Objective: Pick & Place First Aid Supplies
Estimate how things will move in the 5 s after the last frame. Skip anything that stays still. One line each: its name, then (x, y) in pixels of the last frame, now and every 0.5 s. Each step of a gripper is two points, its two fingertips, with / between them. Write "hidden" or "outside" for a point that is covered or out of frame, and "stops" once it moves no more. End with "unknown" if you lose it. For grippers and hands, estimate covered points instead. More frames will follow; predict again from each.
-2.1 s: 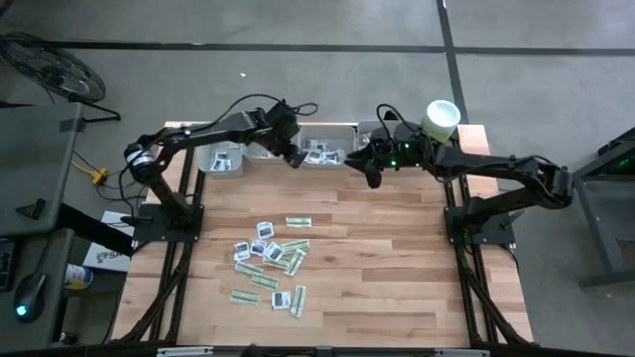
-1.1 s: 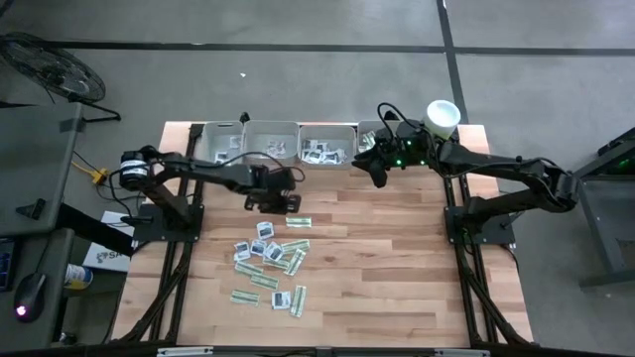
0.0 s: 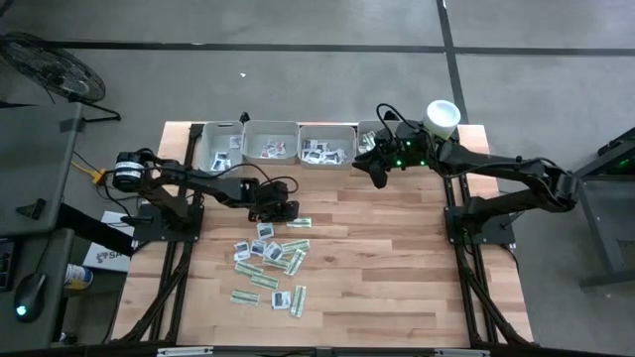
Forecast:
green bandage packet: (299, 222) (300, 223) (302, 221) (305, 210) (320, 189) (329, 176) (331, 175) (332, 173) (343, 163) (357, 151) (370, 139)
robot's left gripper: (283, 222)/(293, 221) (286, 224)/(295, 224) (286, 225)/(288, 225) (290, 220)/(290, 220) (315, 181)/(315, 181) (320, 170)/(320, 170) (322, 168)/(322, 168) (322, 168)/(322, 168) (320, 170)/(320, 170) (315, 162)/(319, 167) (303, 159)/(308, 166)
robot's right gripper: (352, 165)/(354, 160) (352, 165)/(355, 160) (354, 168)/(356, 163) (354, 172)/(356, 167) (347, 181)/(348, 175) (345, 184)/(346, 172) (337, 182)/(338, 172) (337, 179)/(337, 177) (338, 180)/(338, 180) (345, 169)/(345, 169) (372, 145)/(372, 145)

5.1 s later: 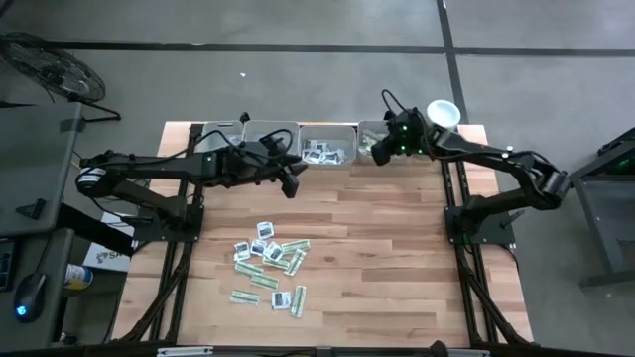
white square wipe packet: (265, 230) (265, 230) (265, 230) (265, 230) (265, 230) (265, 230) (264, 229) (265, 229) (277, 226) (300, 194) (317, 159)
robot's left gripper: (302, 158)/(307, 165) (297, 160)/(302, 167) (285, 171)/(291, 177) (264, 186)/(270, 192) (266, 210)/(270, 216) (265, 219)/(269, 226) (261, 224)/(262, 230) (260, 227)/(261, 228) (273, 224)/(274, 224) (306, 183)/(306, 183) (313, 149)/(313, 149)
robot's right gripper: (375, 144)/(375, 144) (381, 148)/(382, 147) (379, 142)/(388, 140) (378, 133)/(386, 128) (382, 136)/(387, 127) (382, 136)/(387, 128) (383, 140)/(388, 131) (383, 146)/(388, 138) stops

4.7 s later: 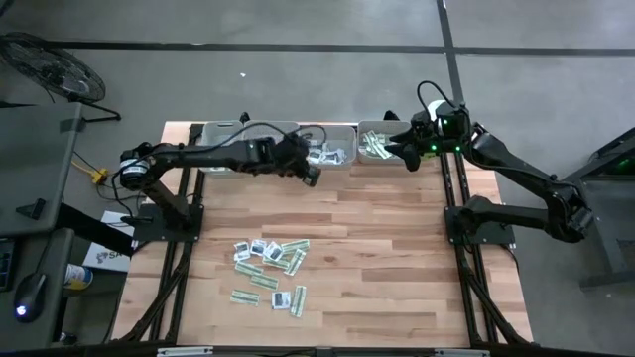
white square wipe packet: (312, 172) (321, 148) stops
robot's left gripper: (309, 166)/(309, 166) (318, 142)/(318, 142) (318, 140)/(318, 140) (315, 142)/(319, 142) (304, 151)/(310, 154) (277, 199)/(283, 203) (279, 233)/(285, 234) (278, 240)/(285, 240) (277, 245)/(283, 245) (280, 250)/(285, 250) (282, 250)/(287, 250)

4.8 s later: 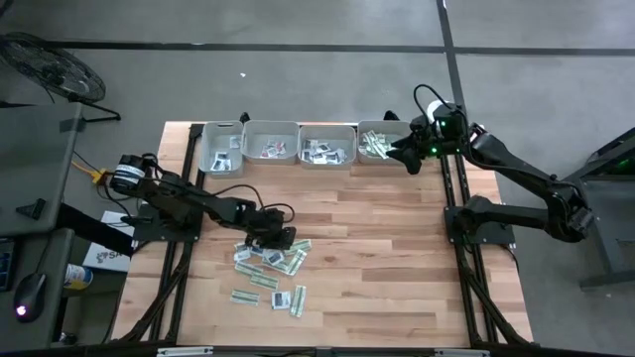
green bandage packet: (297, 246) (299, 247) (299, 250) (314, 229) (327, 209) (340, 189) (342, 186) (342, 187) (357, 167) (371, 147) (374, 142)
robot's left gripper: (281, 251)/(287, 251) (283, 248)/(286, 248) (287, 246)/(287, 246) (307, 224)/(307, 224) (328, 192)/(328, 192) (333, 181)/(333, 181) (333, 183)/(333, 183) (332, 177)/(334, 181) (296, 145)/(305, 154) (284, 144)/(292, 152) (282, 146)/(291, 154)
robot's right gripper: (385, 153)/(390, 145) (385, 153)/(390, 146) (385, 153)/(390, 146) (380, 164)/(383, 155) (364, 185)/(364, 173) (356, 194)/(355, 181) (351, 191)/(351, 186) (351, 189)/(351, 188) (358, 172)/(358, 172) (384, 147)/(384, 147) (385, 151)/(385, 151)

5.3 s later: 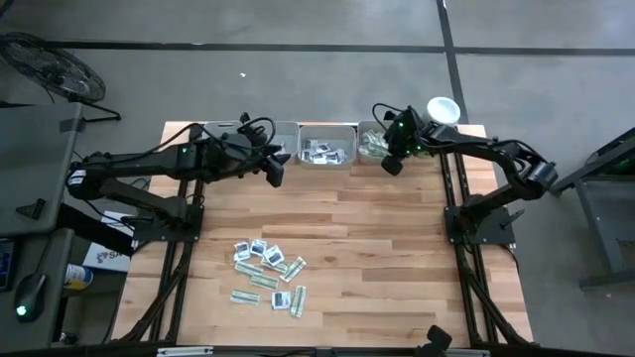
robot's left gripper: (281, 147)/(290, 154) (280, 148)/(289, 155) (278, 152)/(287, 160) (263, 178)/(271, 185) (242, 218)/(253, 220) (231, 237)/(243, 237) (230, 248)/(242, 248) (233, 250)/(240, 250) (237, 248)/(238, 248) (258, 214)/(258, 214) (278, 187)/(278, 187)
robot's right gripper: (388, 151)/(388, 151) (382, 157)/(385, 152) (366, 154)/(372, 145) (361, 163)/(366, 152) stops

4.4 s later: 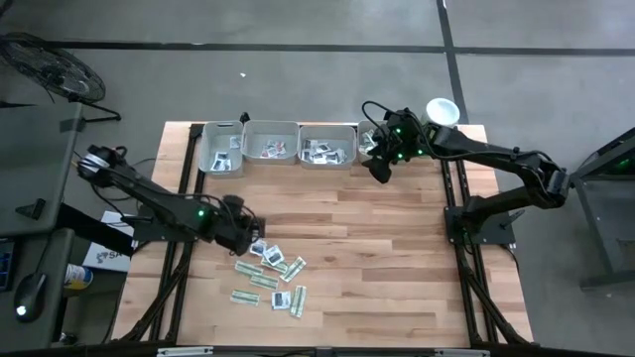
white square wipe packet: (238, 246) hidden hidden hidden (321, 147) stops
robot's left gripper: (254, 224)/(254, 224) (276, 193)/(276, 193) (292, 164)/(292, 164) (307, 150)/(307, 150) (321, 141)/(321, 141) (317, 144)/(319, 145) (307, 147)/(312, 151) (284, 174)/(289, 179) (260, 211)/(266, 215) (247, 237)/(254, 240) (251, 242)/(253, 250)

